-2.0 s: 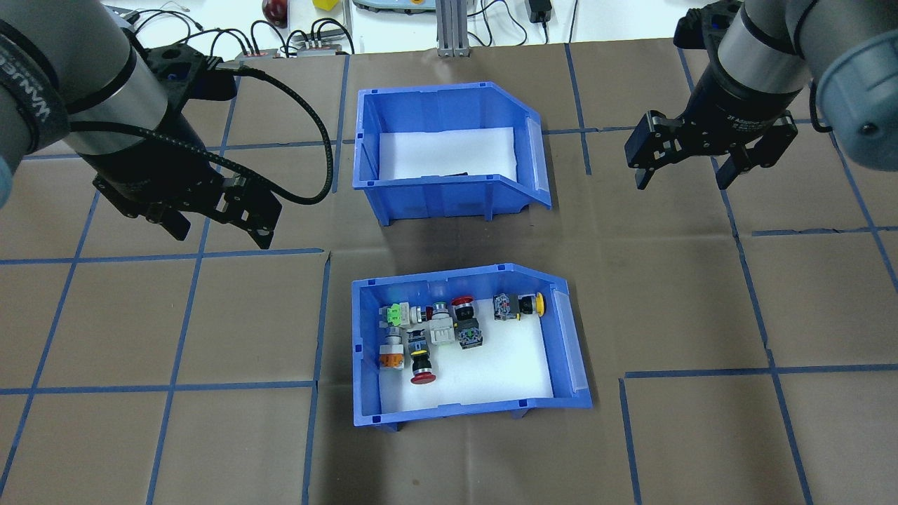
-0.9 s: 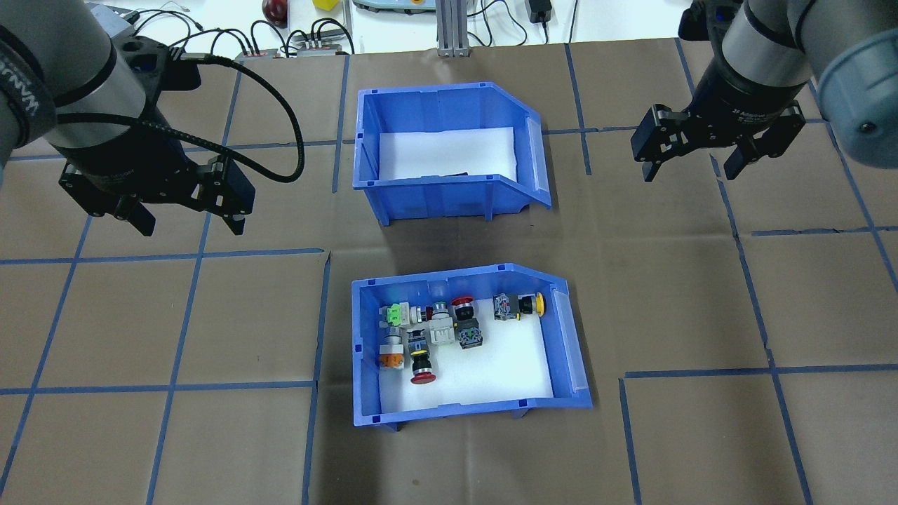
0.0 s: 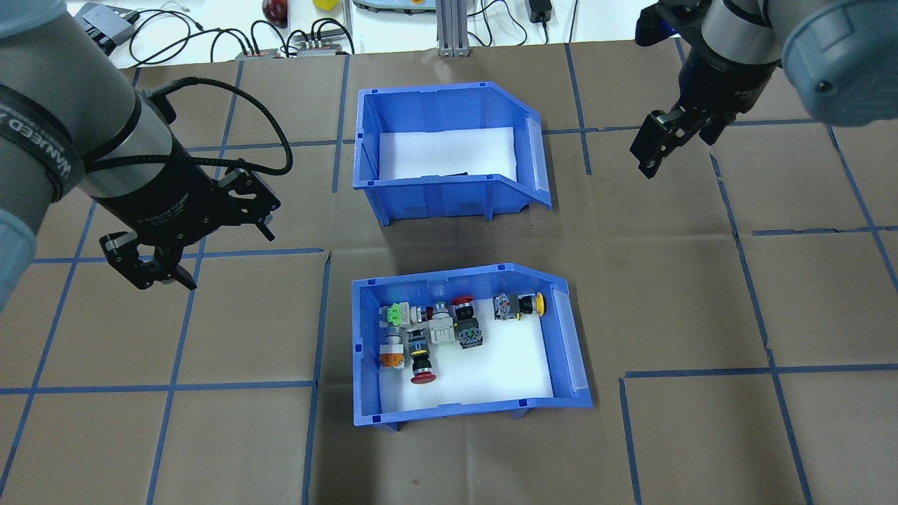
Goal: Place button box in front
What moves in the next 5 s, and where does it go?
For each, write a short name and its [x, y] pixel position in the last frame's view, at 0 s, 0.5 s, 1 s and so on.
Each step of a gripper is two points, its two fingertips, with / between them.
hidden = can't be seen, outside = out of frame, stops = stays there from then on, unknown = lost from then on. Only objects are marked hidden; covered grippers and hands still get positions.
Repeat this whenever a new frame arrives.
blue bin with push buttons: [469, 345] [469, 345] [469, 345] [469, 345] [469, 345] [469, 345] [469, 345] [467, 359] [459, 359] [426, 332] [406, 263]
blue bin with dark capacitors: [450, 153] [450, 153] [450, 153] [450, 153] [450, 153] [450, 153] [450, 153] [457, 140] [478, 128] [561, 98] [647, 89]
robot's left gripper: [193, 280]/[265, 237] [272, 362]/[314, 292] [355, 429]/[368, 352] [404, 457]/[403, 382] [426, 463]/[419, 391] [454, 454]/[446, 387] [465, 443]/[461, 413] [459, 435]/[459, 435] [447, 433]/[447, 433] [405, 385]/[405, 385] [376, 292]/[376, 292]
robot's right gripper: [646, 171]/[702, 140] [601, 148]/[627, 103] [528, 155]/[533, 109] [463, 168]/[460, 121] [432, 193]/[429, 147] [428, 198]/[428, 177] [421, 194]/[421, 190] [428, 182]/[428, 178] [467, 152]/[467, 148] [556, 130]/[555, 126] [663, 126]/[662, 123]

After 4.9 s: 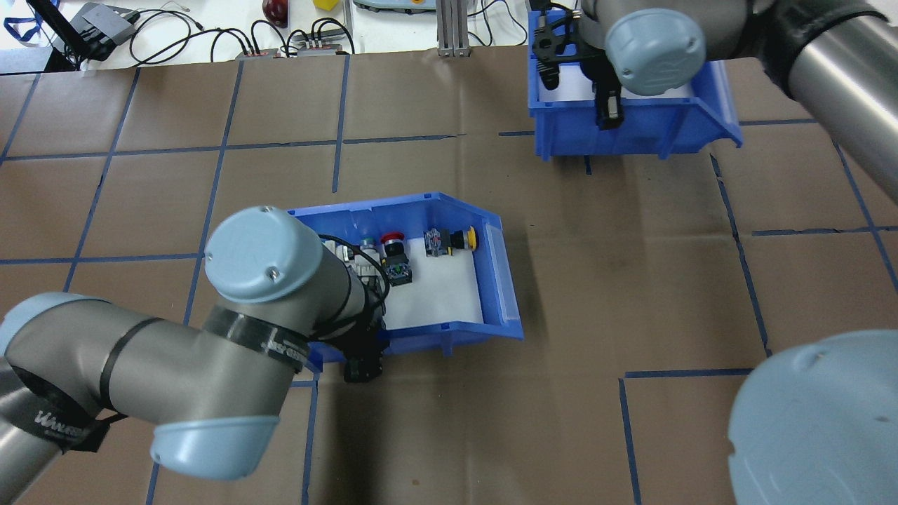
blue bin with push buttons: [400, 279] [429, 196] [460, 146] stops
blue bin with dark capacitors: [633, 84] [703, 109] [750, 148] [761, 165] [751, 205] [735, 239] [667, 281] [622, 294] [551, 317] [523, 324] [514, 332]
robot's left gripper: [375, 308]/[375, 308] [405, 231]/[405, 230] [443, 196]/[444, 191] [444, 204]/[449, 167] [422, 195]/[430, 150] [320, 221]/[358, 174] [257, 263]/[320, 232] [204, 255]/[277, 256] [151, 270]/[227, 279] [142, 245]/[222, 251] [181, 229]/[259, 240]
robot's right gripper: [644, 124]/[644, 120] [703, 145]/[702, 141] [742, 194]/[740, 189] [758, 214]/[756, 209] [747, 259]/[745, 253] [710, 312]/[708, 307] [642, 344]/[640, 338] [578, 368]/[577, 360] [524, 387]/[523, 378] [494, 393]/[492, 381] [491, 427]/[481, 361]

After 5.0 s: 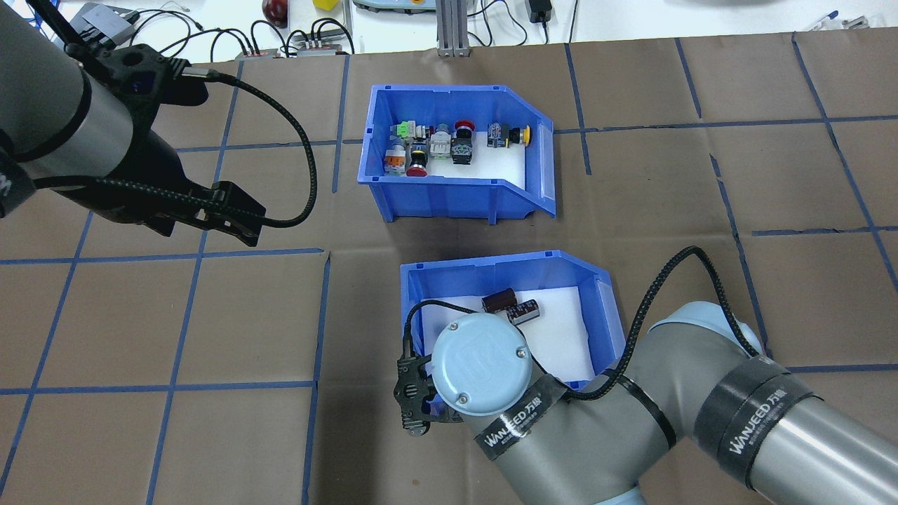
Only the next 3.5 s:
robot's left gripper: [183, 231]/[261, 241] [191, 239]/[267, 249] [201, 219]/[274, 227] [209, 214]/[281, 221] [203, 219]/[277, 226] [201, 227]/[276, 234] stops
robot's right gripper: [491, 427]/[481, 361] [497, 407]/[488, 339] [542, 354]/[543, 283] [623, 271]/[650, 210] [654, 212]/[715, 173] [653, 166]/[729, 149] [658, 157]/[735, 160] [659, 155]/[737, 163]

